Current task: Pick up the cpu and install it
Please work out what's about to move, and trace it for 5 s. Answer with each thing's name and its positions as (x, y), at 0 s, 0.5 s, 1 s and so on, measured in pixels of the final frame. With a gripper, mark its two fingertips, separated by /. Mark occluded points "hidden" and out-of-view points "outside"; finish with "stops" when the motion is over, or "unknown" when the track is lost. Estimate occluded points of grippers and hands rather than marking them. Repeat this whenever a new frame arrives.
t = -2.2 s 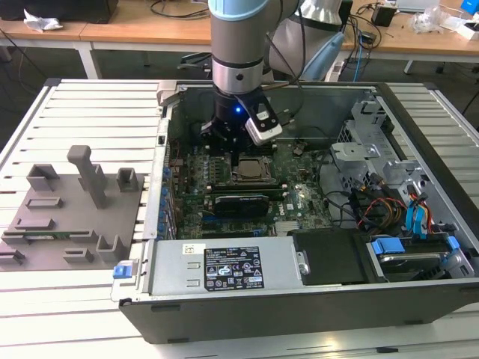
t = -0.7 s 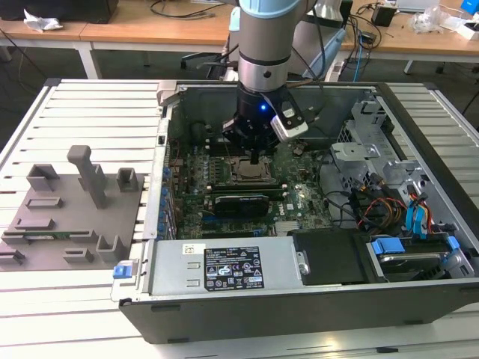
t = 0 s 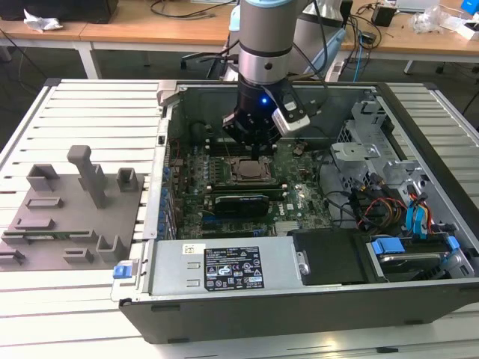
gripper: (254, 158)/(254, 158) (254, 158)/(254, 158) (254, 156)/(254, 156) (255, 152)/(255, 152) (249, 153)/(249, 153) (237, 153)/(237, 153) (222, 153)/(222, 153) (217, 151)/(217, 151) (215, 141)/(215, 141) (215, 137)/(215, 137) (221, 137)/(220, 137)

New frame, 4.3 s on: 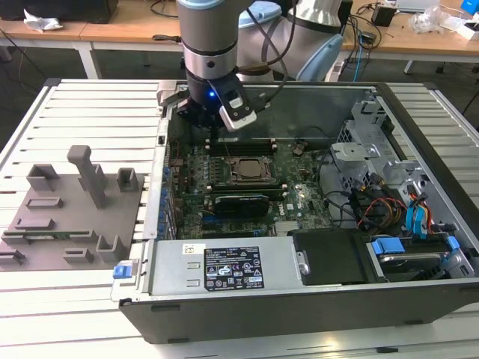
metal CPU socket lever: (227, 148) (231, 148) (235, 147) (240, 148) (244, 150) stops
gripper: (215, 138)/(214, 138) (218, 137)/(217, 137) (227, 138)/(227, 138) (239, 138)/(239, 138) (240, 138)/(239, 138) (240, 142)/(240, 142) (242, 144)/(241, 144) (245, 145)/(244, 145) (250, 147)/(249, 147) stops

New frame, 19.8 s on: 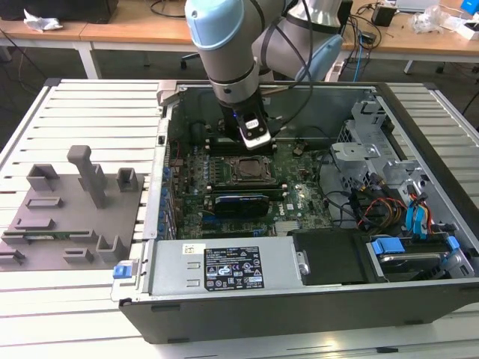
gripper: (256, 152)/(255, 152) (256, 152)/(256, 152) (257, 158)/(257, 158) (255, 159)/(254, 159) (249, 160)/(249, 160) (250, 157)/(249, 157) (251, 154)/(250, 154) (251, 156)/(251, 156) (250, 157)/(250, 157) (251, 161)/(250, 161) (252, 166)/(251, 166)

